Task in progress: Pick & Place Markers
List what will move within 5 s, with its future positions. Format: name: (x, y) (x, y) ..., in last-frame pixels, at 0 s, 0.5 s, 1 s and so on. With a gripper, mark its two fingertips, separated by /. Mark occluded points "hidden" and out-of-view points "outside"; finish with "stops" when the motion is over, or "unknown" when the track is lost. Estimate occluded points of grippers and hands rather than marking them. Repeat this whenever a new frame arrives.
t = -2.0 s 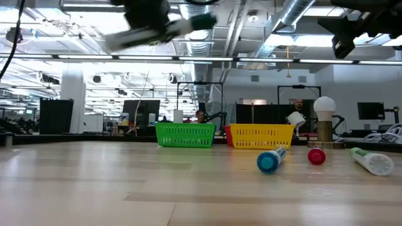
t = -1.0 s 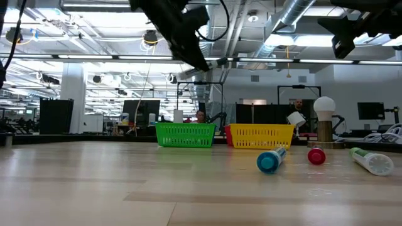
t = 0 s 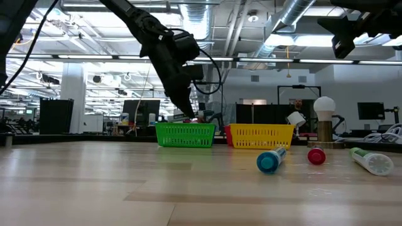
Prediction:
dark green-capped marker: (190, 116) (187, 125) hidden hidden hidden hidden hidden hidden hidden hidden hidden
robot's left gripper: (193, 118)/(193, 118) (189, 125)/(189, 125) (192, 123)/(192, 123) (198, 105)/(199, 104) (206, 56)/(206, 53) (219, 24)/(221, 11) (244, 32)/(250, 9) (265, 84)/(282, 58) (237, 83)/(249, 66) (155, 70)/(160, 57) (124, 57)/(124, 43)
robot's right gripper: (329, 6)/(318, 21) (329, 6)/(318, 21) (329, 6)/(318, 21) (329, 6)/(318, 21) (329, 6)/(318, 21) (329, 6)/(318, 21) (329, 5)/(319, 22) (329, 5)/(319, 22) outside/(335, 9) outside/(351, 17) (348, 65)/(334, 74)

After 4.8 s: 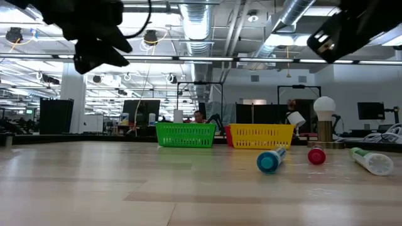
light green marker: (371, 161) (371, 161) (371, 161) (370, 161) (363, 159) (362, 158) (376, 159) hidden hidden (337, 30) (265, 81)
robot's left gripper: (129, 66)/(131, 53) (121, 52)/(120, 38) (113, 48)/(110, 34) (109, 55)/(106, 40) (109, 56)/(106, 41) (109, 56)/(106, 41) (109, 56)/(106, 40) (112, 49)/(109, 33) (113, 47)/(109, 31) (114, 45)/(110, 29) (116, 30)/(109, 16)
robot's right gripper: (358, 41)/(341, 53) (365, 73)/(347, 83) outside/(395, 96) (397, 129)/(372, 132) (379, 166)/(357, 164) (376, 177)/(359, 175) outside outside outside (331, 31)/(327, 36) (258, 84)/(258, 84)

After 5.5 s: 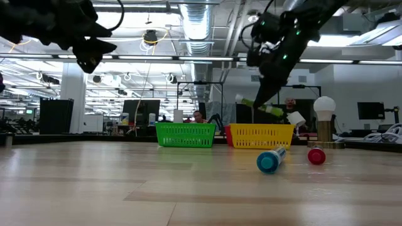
light green marker: (259, 105) (223, 107) (188, 109) (189, 117) hidden hidden hidden hidden hidden hidden hidden
robot's left gripper: (116, 48)/(110, 36) (117, 48)/(110, 36) (114, 46)/(106, 33) (115, 47)/(107, 34) (115, 47)/(107, 34) (115, 47)/(107, 34) (115, 46)/(107, 33) (112, 43)/(102, 30) (112, 42)/(103, 29) (114, 40)/(105, 26) (116, 31)/(107, 16)
robot's right gripper: (255, 105)/(255, 106) (217, 90)/(218, 90) (184, 107)/(185, 107) (188, 124)/(188, 124) (186, 123)/(187, 123) (179, 79)/(180, 81) (216, 70)/(215, 73) (248, 36)/(247, 39) (294, 44)/(292, 49) (309, 37)/(306, 42) (307, 33)/(305, 39)

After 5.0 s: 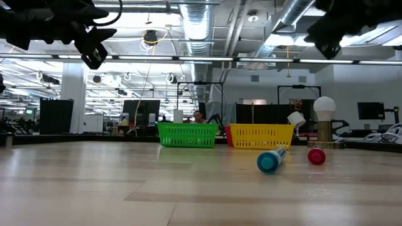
red marker: (317, 155) (317, 155) (317, 155) (317, 155) (317, 154) (315, 153) (319, 153) (335, 149) (350, 120) (317, 66) (259, 39)
robot's left gripper: (116, 31)/(107, 16) (118, 38)/(110, 22) (121, 49)/(114, 34) (122, 50)/(115, 36) (122, 50)/(115, 35) (122, 50)/(115, 35) (122, 49)/(115, 35) stops
robot's right gripper: (307, 33)/(305, 39) (326, 57)/(319, 64) (320, 89)/(313, 94) (328, 110)/(311, 115) (340, 143)/(315, 145) (333, 162)/(311, 160) (332, 165)/(325, 164) (350, 162)/(345, 161) (357, 133)/(352, 133) (330, 72)/(326, 74) (267, 44)/(264, 47)

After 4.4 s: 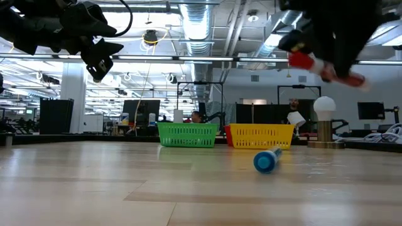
red marker: (329, 71) (271, 44) (213, 17) (202, 15) (199, 17) (192, 8) (189, 1) (182, 3) (179, 3) (178, 4) (179, 6)
robot's left gripper: (123, 47)/(115, 33) (123, 46)/(115, 32) (124, 43)/(116, 29) (132, 7)/outside (139, 17)/outside outside outside outside outside outside outside
robot's right gripper: (339, 83)/(334, 85) (287, 50)/(284, 52) (210, 17)/(209, 20) (197, 11)/(196, 14) (194, 16)/(194, 18) (187, 5)/(187, 8) outside outside outside outside/(175, 1) (175, 2)/(176, 5)

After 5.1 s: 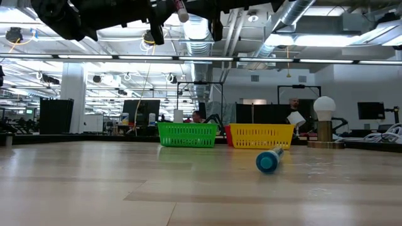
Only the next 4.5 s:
red marker: (179, 7) (180, 8) (180, 17) (172, 50) (176, 76) (184, 98) (191, 116) (190, 117) hidden hidden
robot's left gripper: outside outside (190, 6)/(189, 0) (185, 42)/(186, 38) (192, 66)/(192, 64) (202, 102)/(203, 101) (197, 122)/(196, 122) (196, 122)/(196, 123) (197, 128)/(196, 128) (204, 91)/(204, 91)
robot's right gripper: (175, 1)/(176, 4) outside/(176, 5) (181, 3)/(181, 16) (196, 24)/(194, 39) (205, 27)/(203, 38) (233, 20)/(233, 30) (250, 26)/(251, 35) (273, 20)/(272, 30) (280, 13)/(279, 24) (280, 14)/(279, 25)

